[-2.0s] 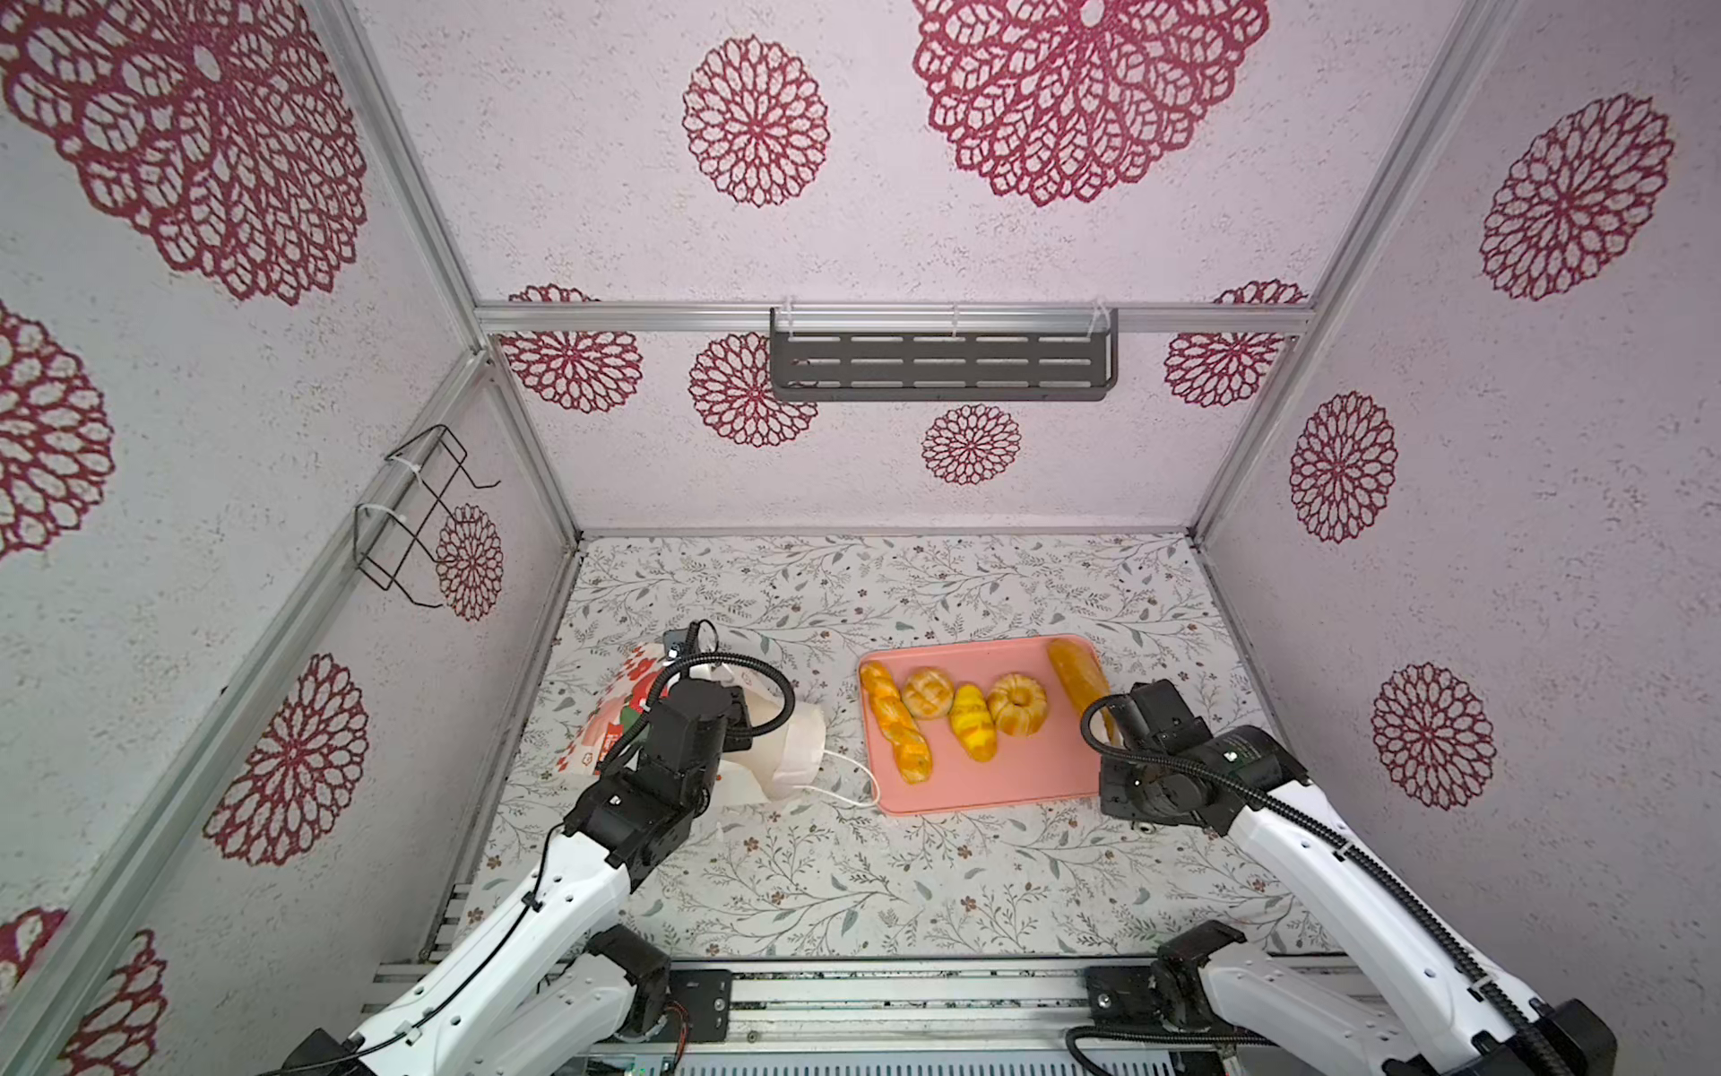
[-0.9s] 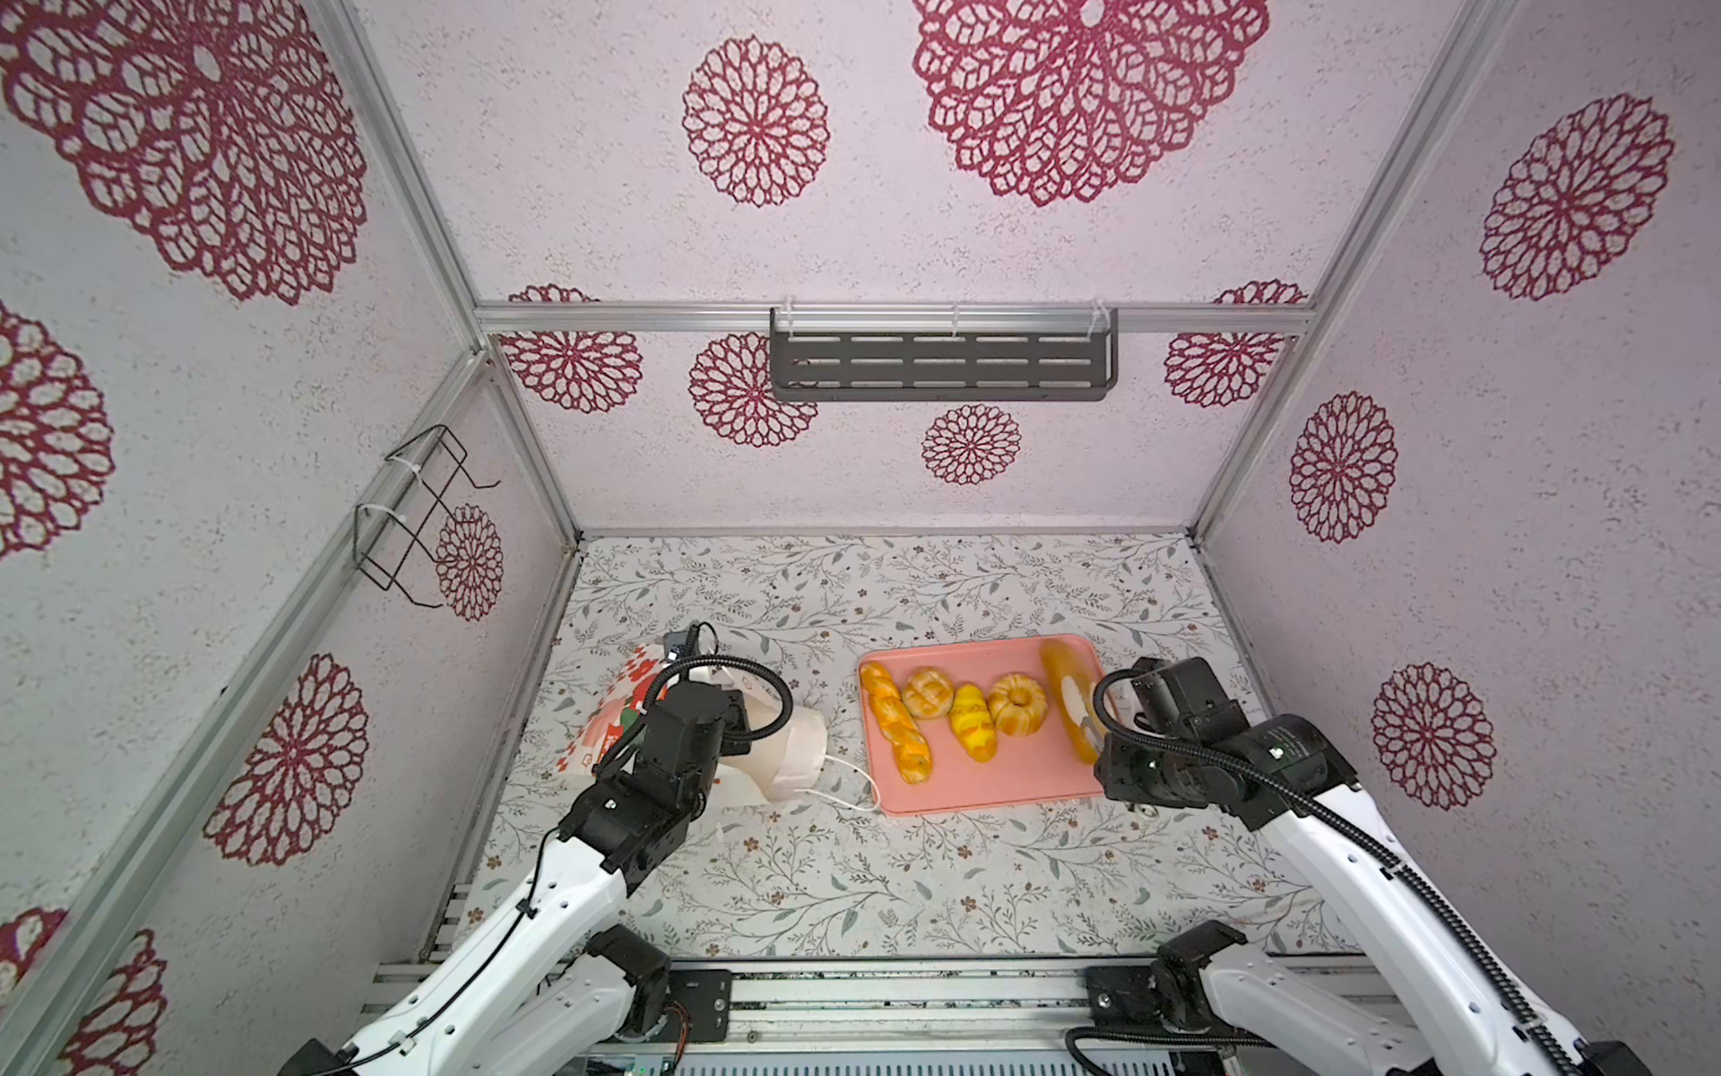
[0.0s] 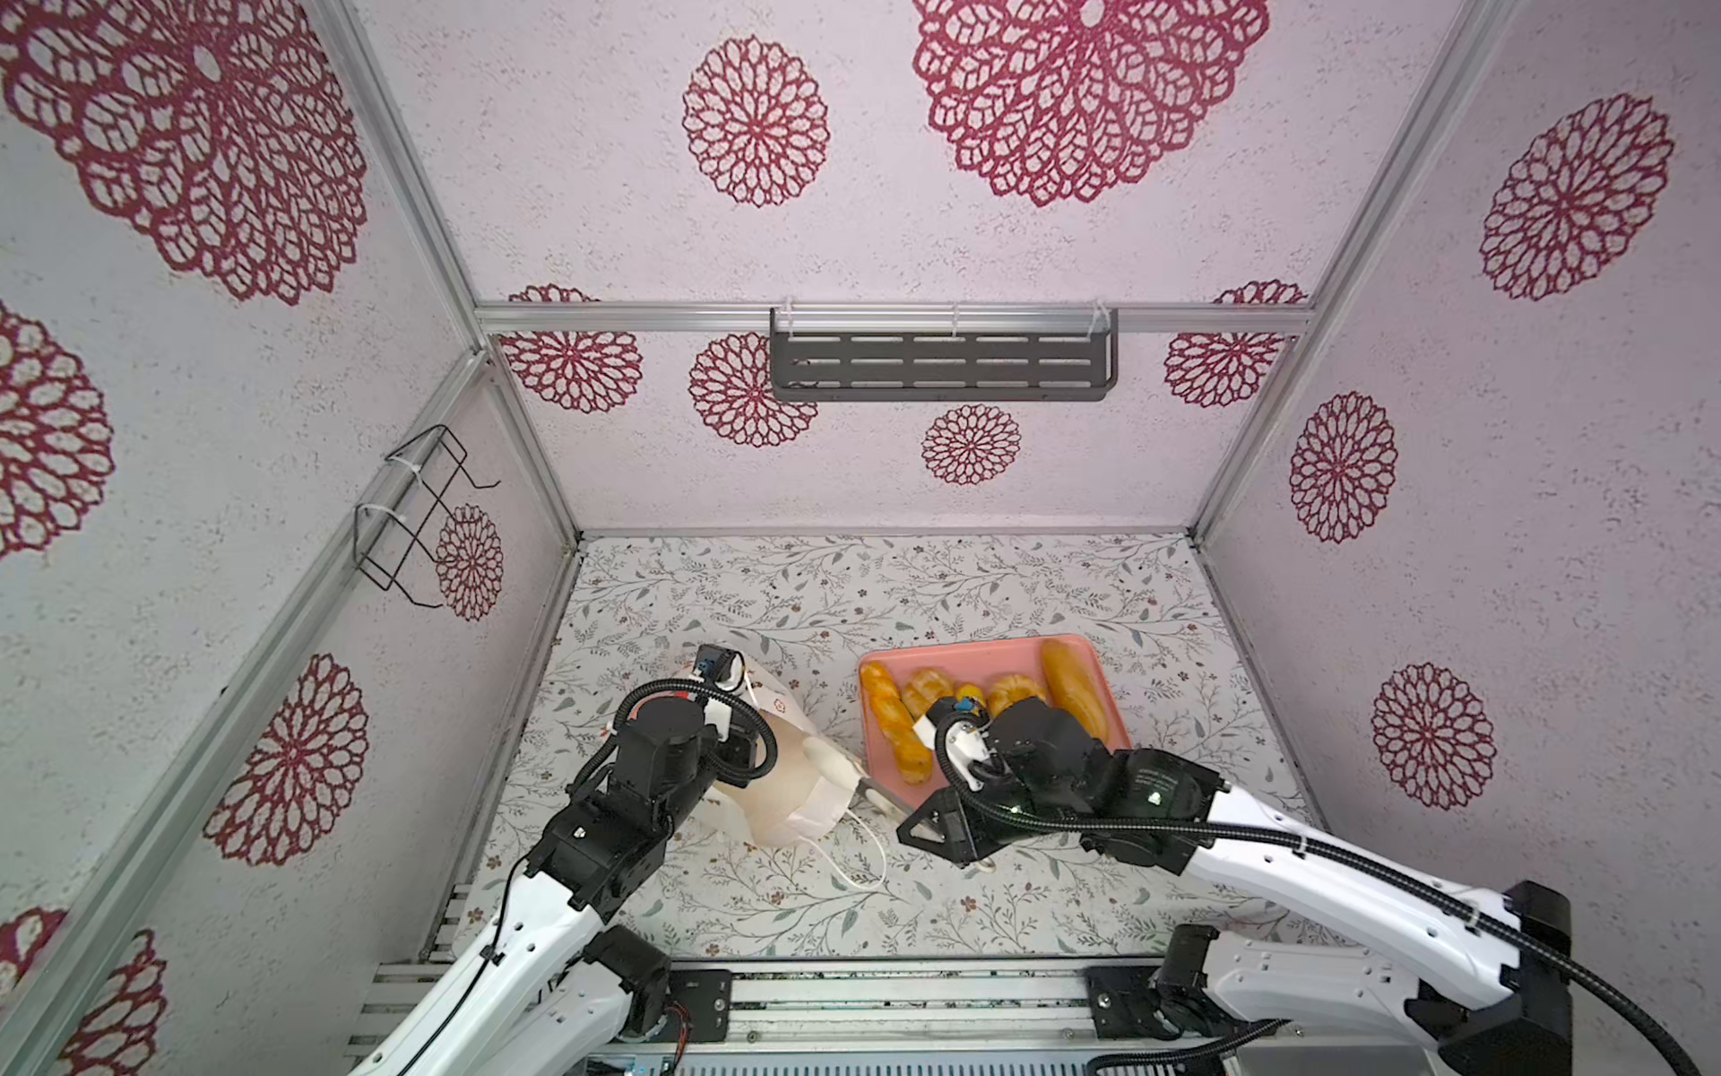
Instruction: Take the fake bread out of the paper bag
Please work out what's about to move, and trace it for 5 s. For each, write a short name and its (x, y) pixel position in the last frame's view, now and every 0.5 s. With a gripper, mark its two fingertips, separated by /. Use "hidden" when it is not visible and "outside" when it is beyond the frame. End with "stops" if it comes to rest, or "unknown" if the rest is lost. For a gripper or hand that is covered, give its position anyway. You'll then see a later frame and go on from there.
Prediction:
white-tipped tongs: (882, 802) (835, 802) (820, 787) (816, 767) (807, 749) (804, 743) (802, 740) (794, 738) (791, 739) (801, 748) (819, 767)
robot's right gripper: (899, 837)/(911, 832) (844, 841)/(858, 836) (815, 814)/(831, 810) (830, 796)/(849, 788) (815, 789)/(840, 774) (828, 779)/(854, 764) (827, 770)/(855, 755) (818, 767)/(843, 754) (814, 763)/(832, 753) (829, 783)/(844, 774) (829, 800)/(843, 788)

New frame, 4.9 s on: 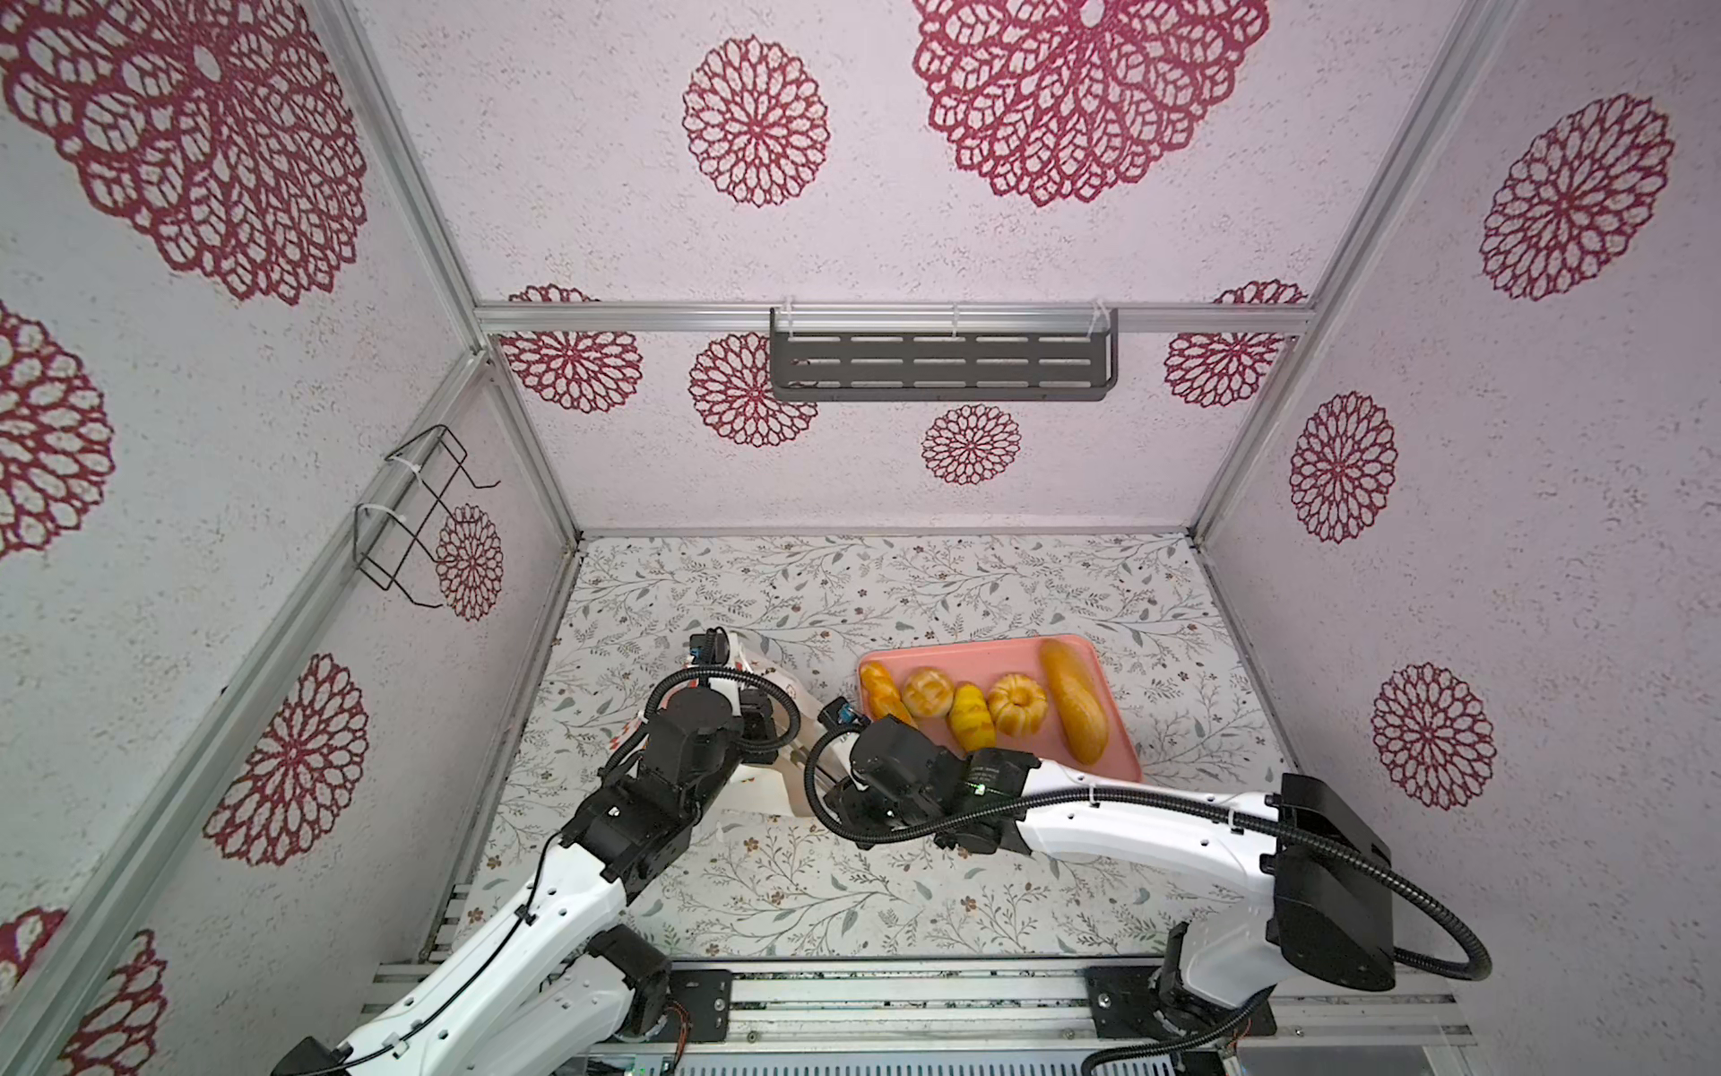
white paper bag: (731, 732) (731, 729) (727, 727) (713, 722) (705, 734) (694, 753) stops
white-tipped tongs: (817, 767) (827, 767) (854, 760) (919, 756) (1046, 759) (1078, 772) (1068, 761) (1057, 753) (1025, 767) (1006, 782) (1008, 789)
round brown bun: hidden (761, 710) (780, 710) (843, 699) (1006, 707) (1046, 729) (1043, 721) (1035, 707) (1016, 718) (1001, 733) (1000, 741)
robot's left gripper: (762, 690)/(764, 690) (758, 688)/(760, 688) (741, 679)/(742, 679) (720, 670)/(722, 670) (710, 677)/(712, 677) (694, 697)/(697, 696) (699, 701)/(701, 701) (702, 703)/(703, 703) stops
robot's right gripper: (829, 798)/(843, 787) (837, 795)/(850, 784) (887, 805)/(901, 795) (942, 814)/(957, 805) (1070, 829)/(1090, 826) (1099, 845)/(1120, 843) (1085, 824)/(1105, 822) (1079, 804)/(1099, 801) (1052, 828)/(1070, 821) (1038, 861)/(1057, 853) (1038, 865)/(1063, 859)

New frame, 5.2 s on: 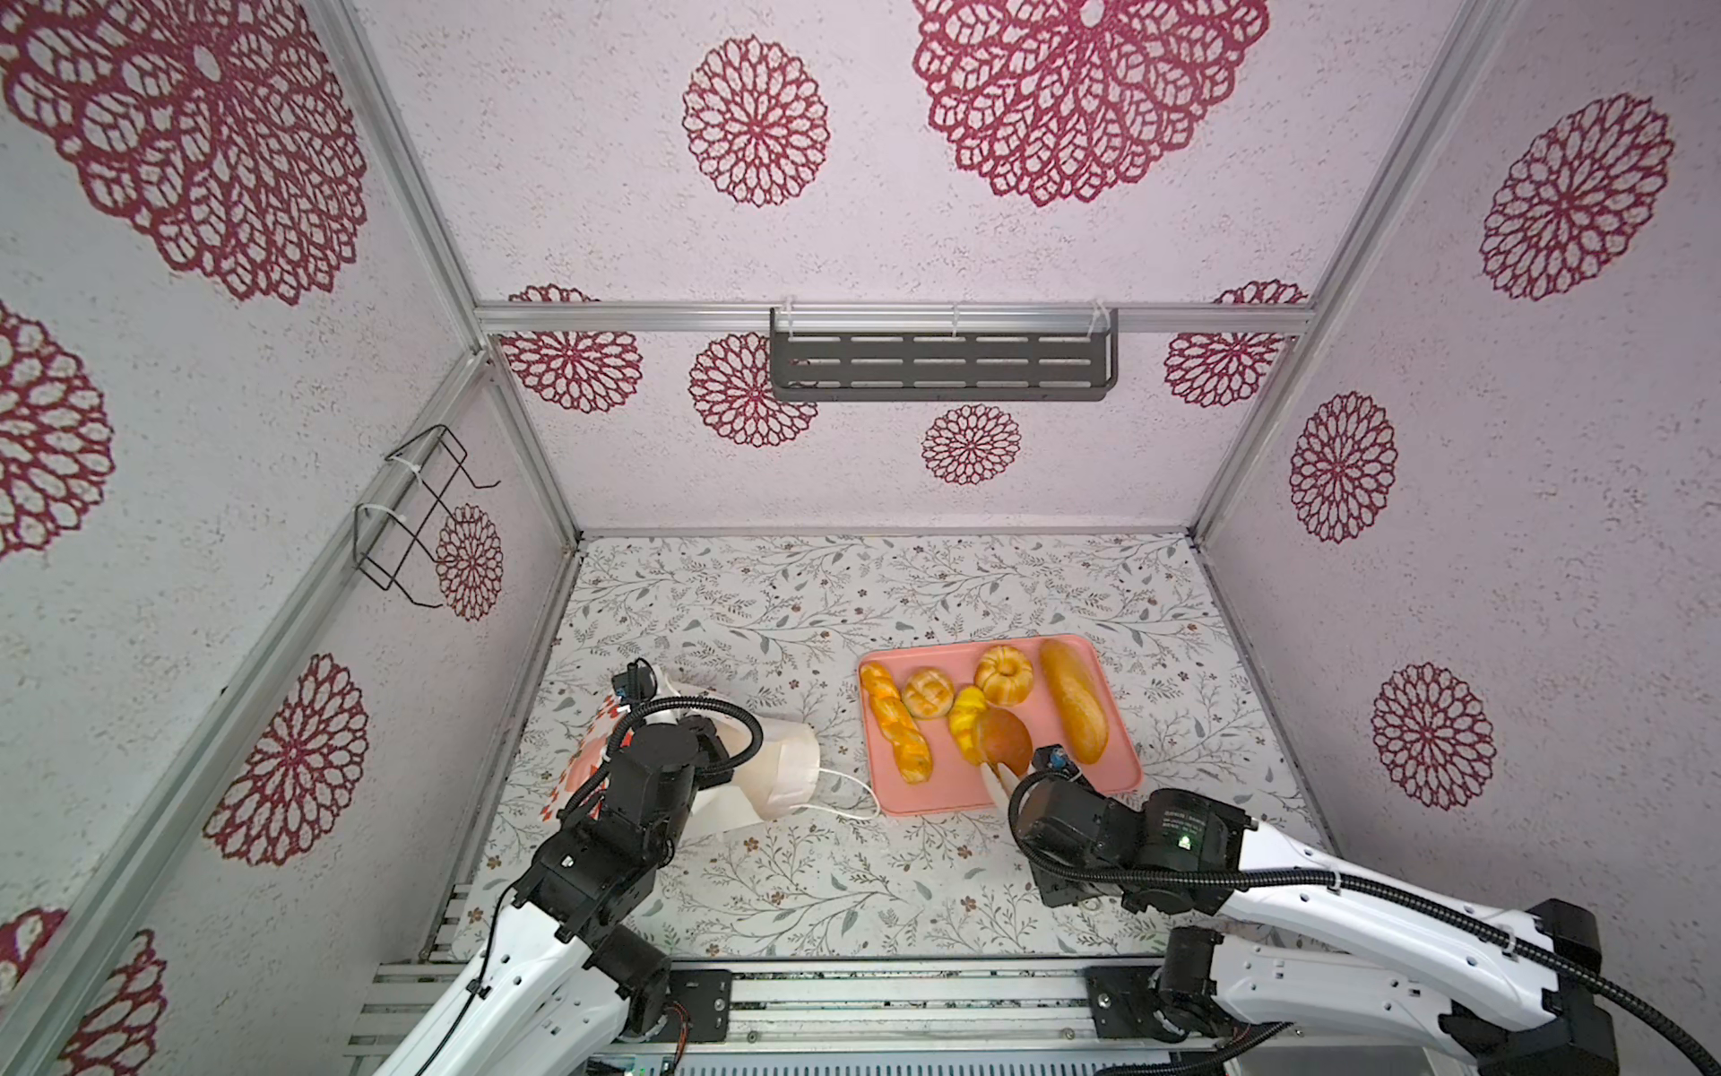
white paper bag: (688, 764) (688, 764) (687, 765) (686, 767) (690, 766) (724, 753) (750, 695) (782, 714) (772, 726) stops
white-tipped tongs: (1011, 791) (994, 787) (1004, 785) (1024, 785) (1033, 780) (1000, 742) (978, 738) (961, 754) (939, 768) (879, 842) (840, 810)
round brown bun: (1000, 742) (998, 742) (1012, 747) (1033, 754) (1051, 756) stops
robot's left gripper: (700, 717)/(701, 716) (700, 718)/(701, 717) (698, 719)/(700, 719) (693, 717)/(695, 717) (692, 717)/(694, 716) (715, 691)/(717, 691) (715, 633)/(717, 635) (774, 696)/(775, 698) (786, 727)/(787, 728) stops
robot's right gripper: (1036, 865)/(1061, 859) (1014, 849)/(1031, 846) (1003, 810)/(1020, 810) (1039, 836)/(1056, 837) (1046, 828)/(1062, 830) (1019, 792)/(1033, 791) (1000, 788)/(1014, 785) (989, 802)/(1002, 799) (969, 814)/(980, 811) (905, 881)/(915, 874) (845, 853)/(856, 845)

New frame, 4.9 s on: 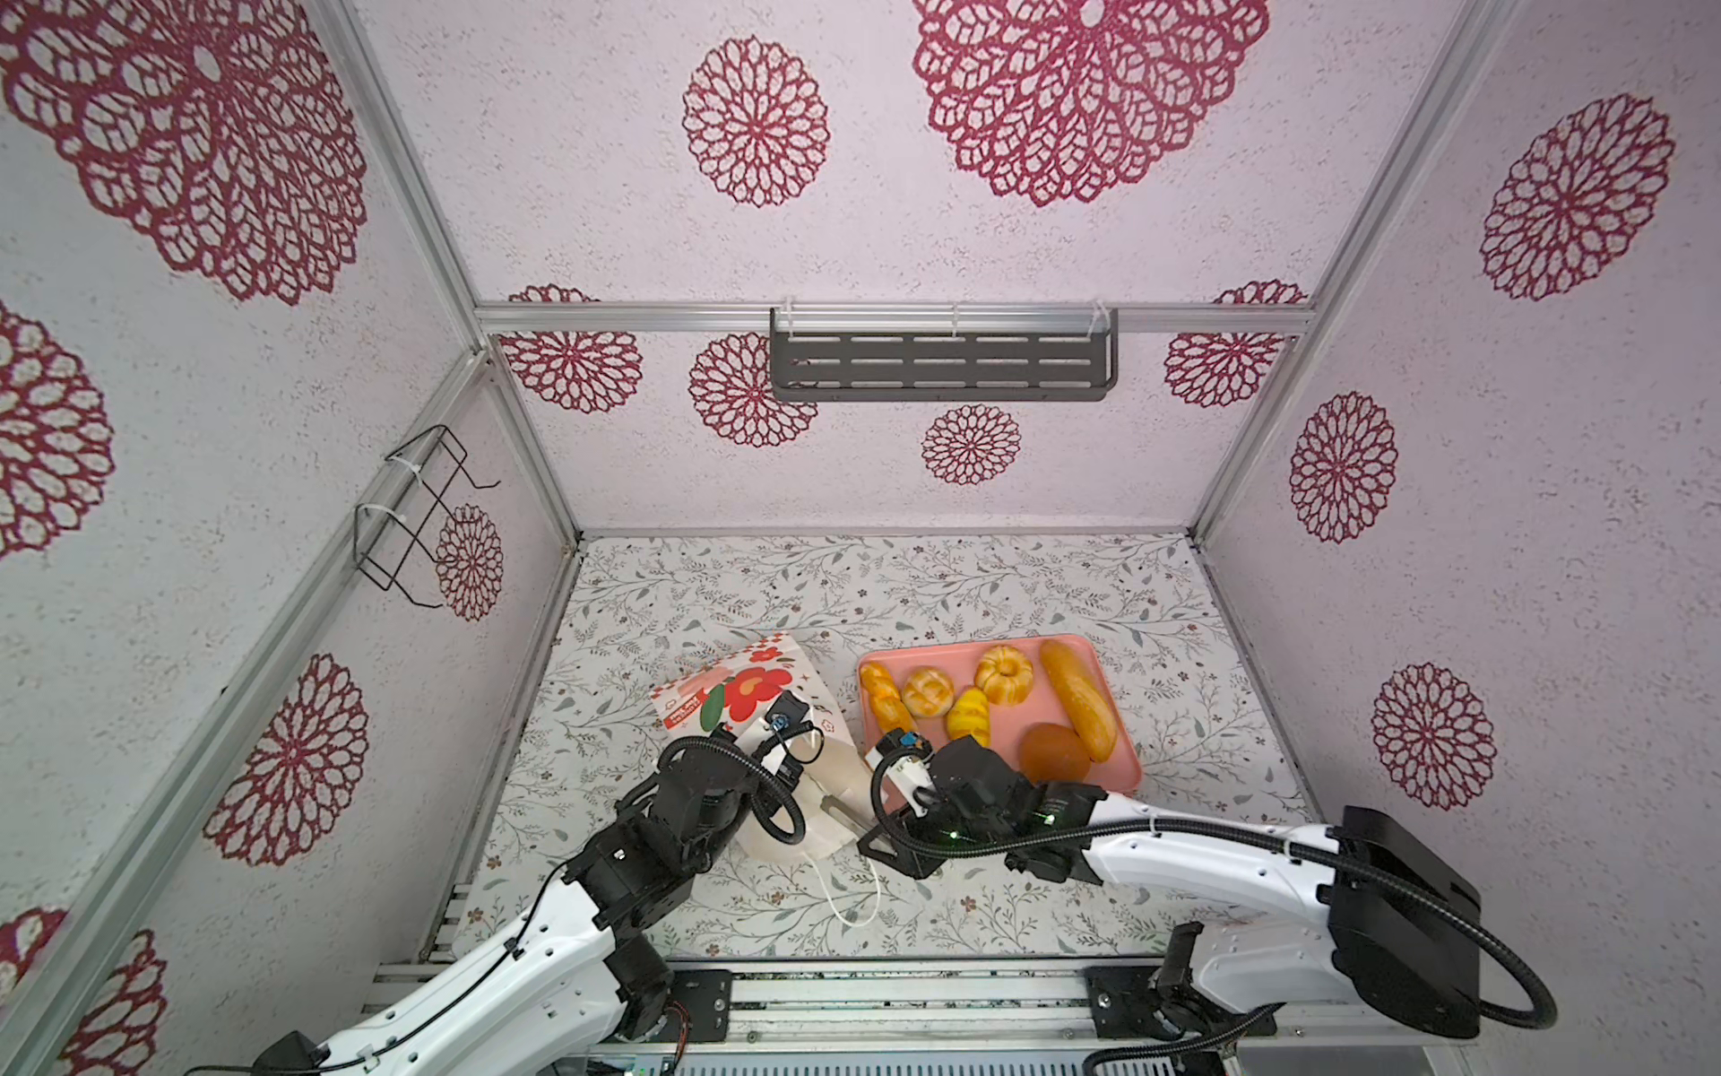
white paper bag: (766, 732) (760, 734) (750, 734) (745, 737) (745, 744) (745, 745) (745, 745) (743, 742) (738, 736) (726, 734) (748, 710)
white-tipped tongs: (850, 815) (814, 796) (804, 791) (796, 802) (803, 813) (787, 805) (765, 786) (775, 785) (801, 789) (823, 791) (887, 775)
orange ridged roll: hidden hidden hidden hidden hidden hidden hidden hidden (742, 729) (753, 721) (817, 699)
robot's left gripper: (787, 717)/(789, 719) (785, 718)/(787, 719) (772, 715)/(774, 716) (765, 708)/(767, 709) (768, 702)/(770, 703) (772, 704)/(774, 705) (775, 706)/(776, 707) (776, 705)/(778, 706) (752, 698)/(754, 699) (725, 693)/(727, 693) (701, 658)/(704, 658)
robot's right gripper: (859, 849)/(870, 841) (814, 828)/(829, 817) (806, 826)/(825, 814) (806, 843)/(826, 830) (816, 855)/(836, 838) (796, 847)/(816, 829) (787, 831)/(809, 813) (772, 814)/(787, 802) (830, 833)/(843, 822) (848, 833)/(862, 822) (921, 834)/(932, 825)

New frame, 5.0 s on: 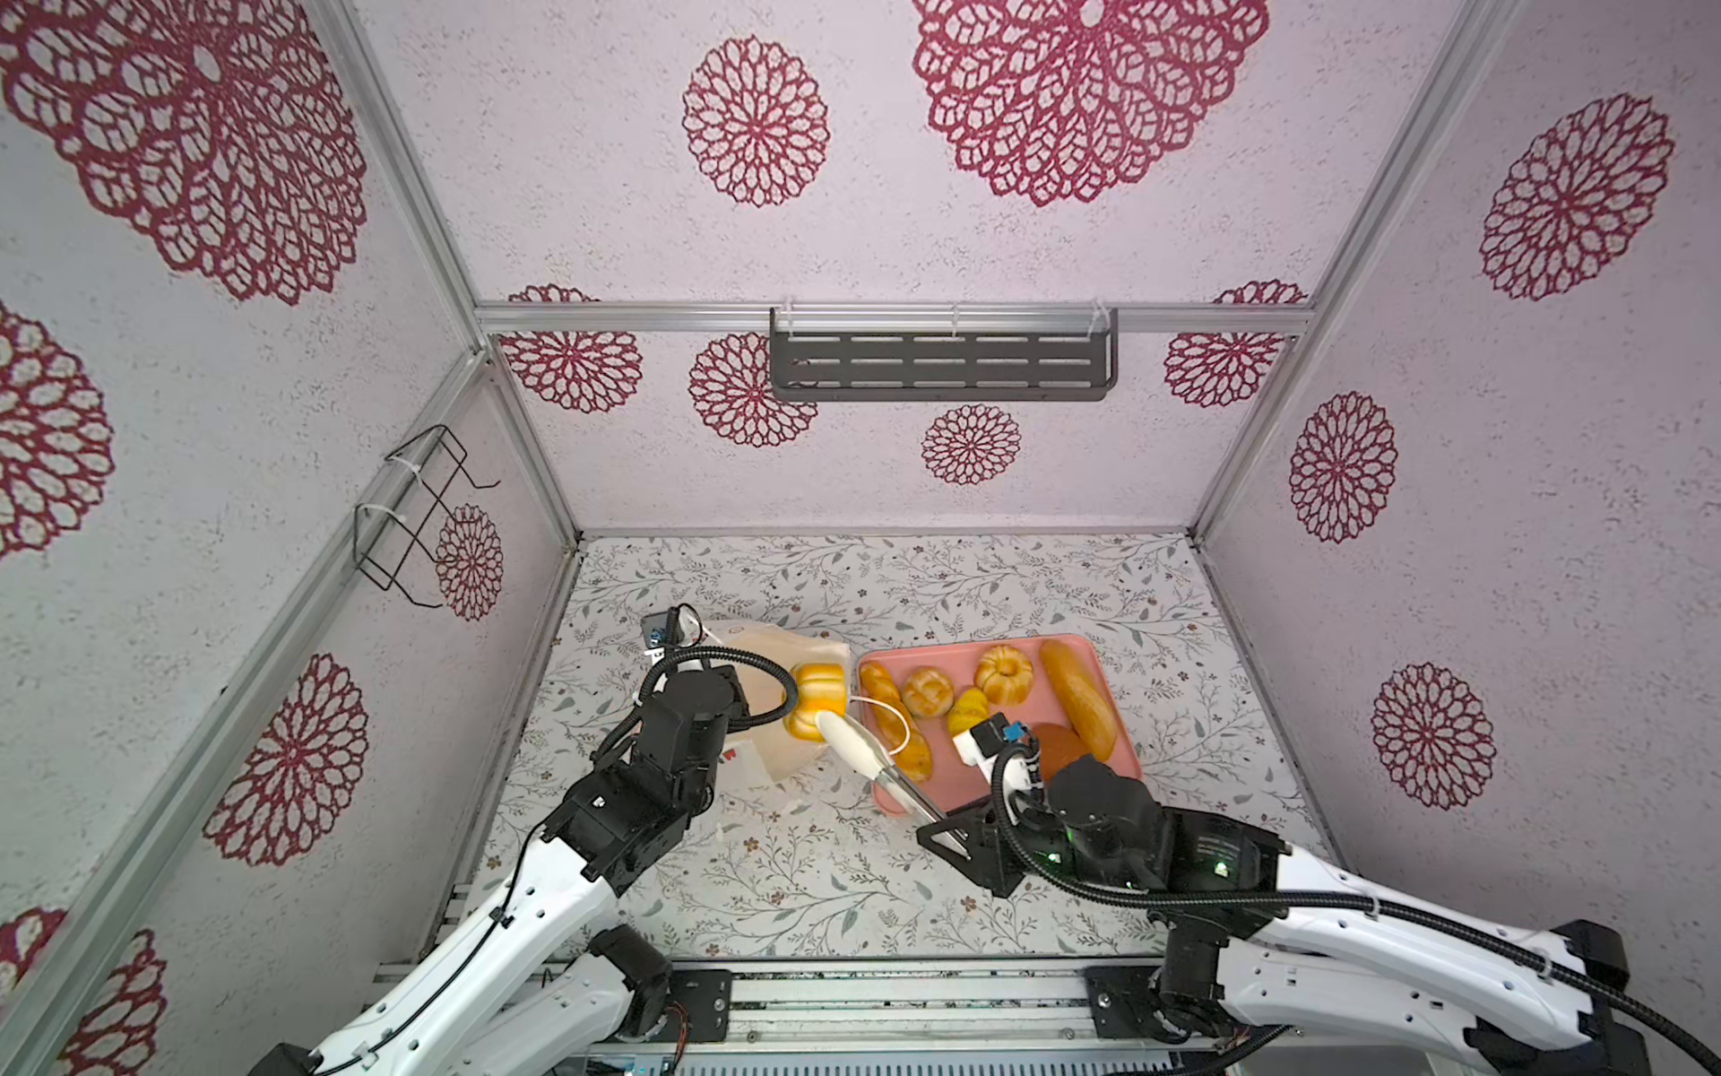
white paper bag: (748, 710) (731, 694) (739, 677) stops
white-tipped tongs: (887, 775) (973, 742) (987, 741) (996, 745) (991, 760) (986, 765) (980, 770) (997, 777) (1004, 778) (993, 787) (1001, 796)
yellow striped croissant: (968, 724) (968, 724) (968, 724) (968, 724) (968, 724) (969, 724) (970, 724) (989, 722) (1007, 723) stops
orange ridged roll: (817, 699) (909, 648) (937, 662) (957, 678) (954, 697) (953, 706) (952, 715) (970, 720) (972, 721) (955, 730) (957, 740)
robot's left gripper: (701, 658)/(704, 658) (689, 670)/(691, 670) (644, 643)/(646, 642) (671, 639)/(673, 638) (672, 651)/(683, 635) (647, 653)/(693, 601) (573, 671)/(636, 622) (551, 778)/(615, 729) (565, 793)/(628, 745) stops
robot's right gripper: (921, 834)/(932, 825) (993, 811)/(1004, 805) (1027, 784)/(1042, 785) (1012, 805)/(1027, 806) (1006, 820)/(1020, 821) (1007, 822)/(1020, 824) (996, 822)/(1009, 826) (997, 833)/(1010, 837) (1035, 837)/(1051, 840) (1006, 850)/(1018, 854) (1009, 855)/(1021, 859)

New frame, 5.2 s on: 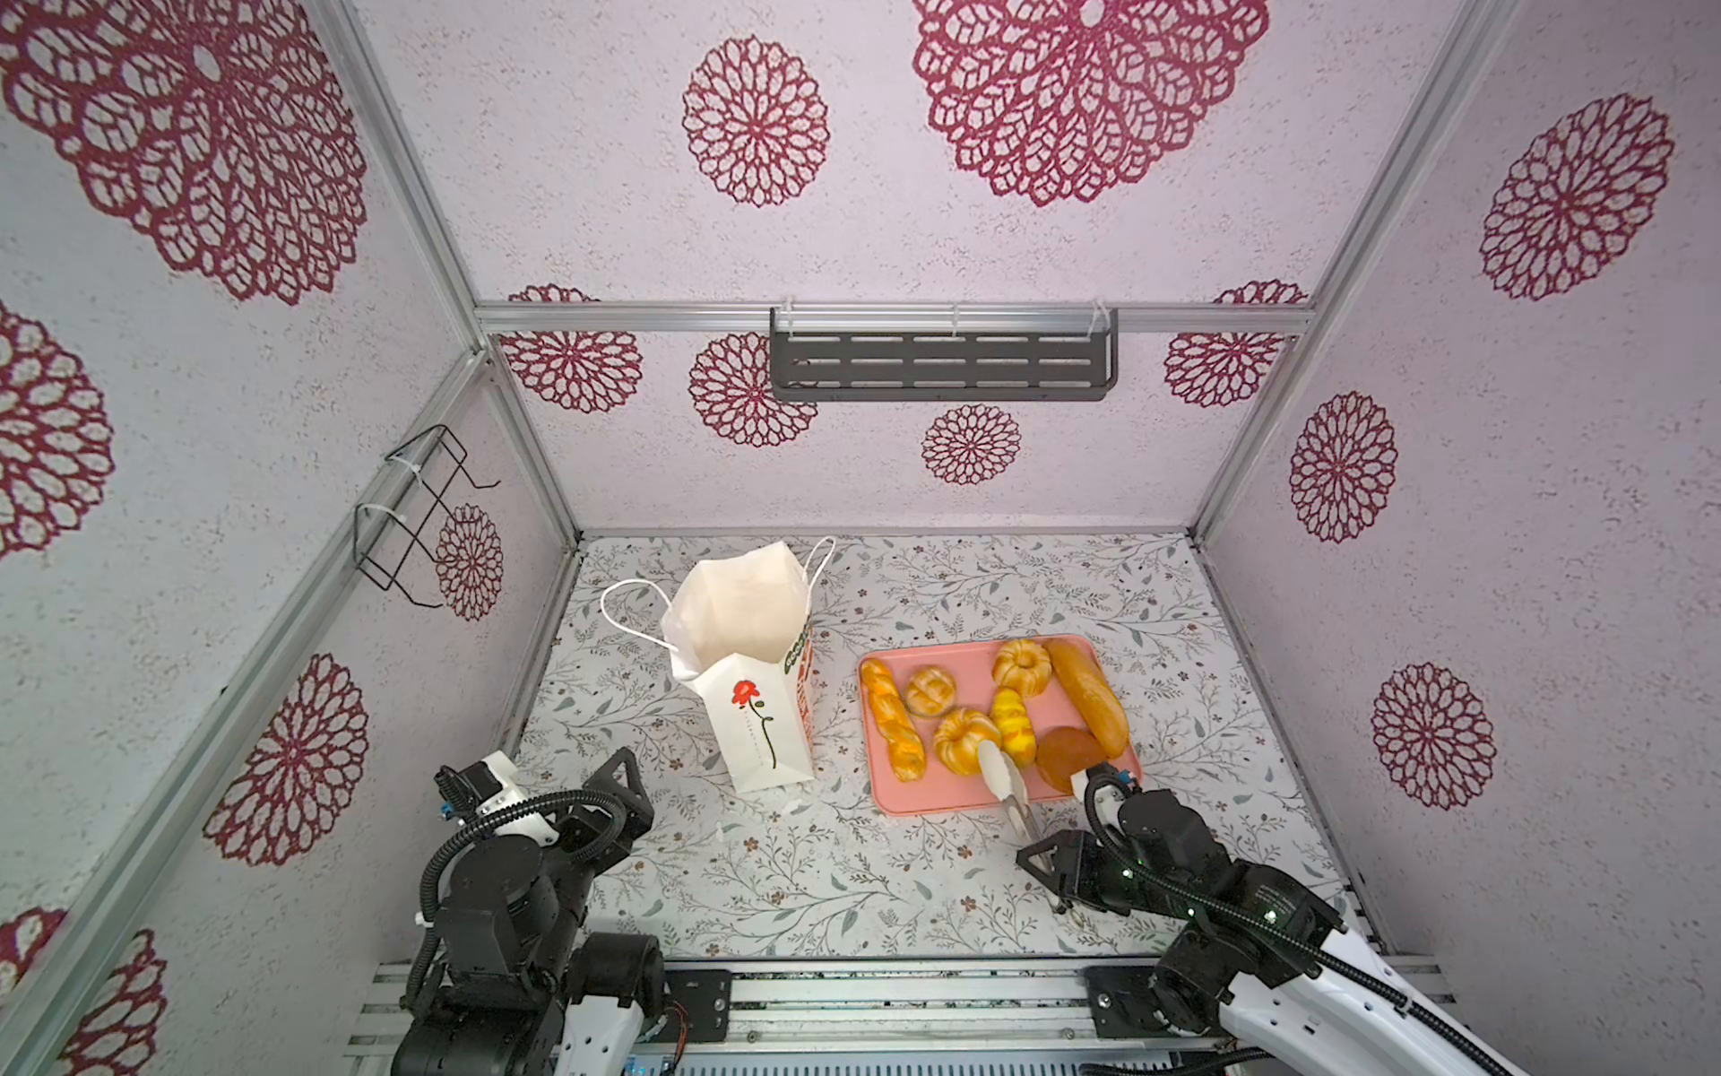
white-tipped tongs: (1014, 799) (1032, 798) (1069, 748) (1106, 697) (1108, 711) (1105, 724) (1111, 683) (1143, 620) (1143, 623) (1140, 638) (1140, 638)
robot's left gripper: (567, 797)/(630, 752) (568, 797)/(631, 752) (570, 798)/(632, 753) (575, 797)/(638, 754) (579, 795)/(642, 754) (581, 795)/(644, 753) (580, 795)/(643, 753) (576, 795)/(639, 753) (571, 801)/(633, 758) (553, 806)/(612, 756) (506, 791)/(565, 730)
robot's right gripper: (1018, 861)/(1036, 868) (1031, 871)/(1052, 880) (1041, 843)/(1055, 847) (1104, 732)/(1121, 736) (1127, 738)/(1144, 741) (1102, 774)/(1118, 778) (1112, 694)/(1127, 698) (1141, 664)/(1157, 664) (1148, 663)/(1172, 665) (1137, 631)/(1202, 642) (1154, 637)/(1226, 650)

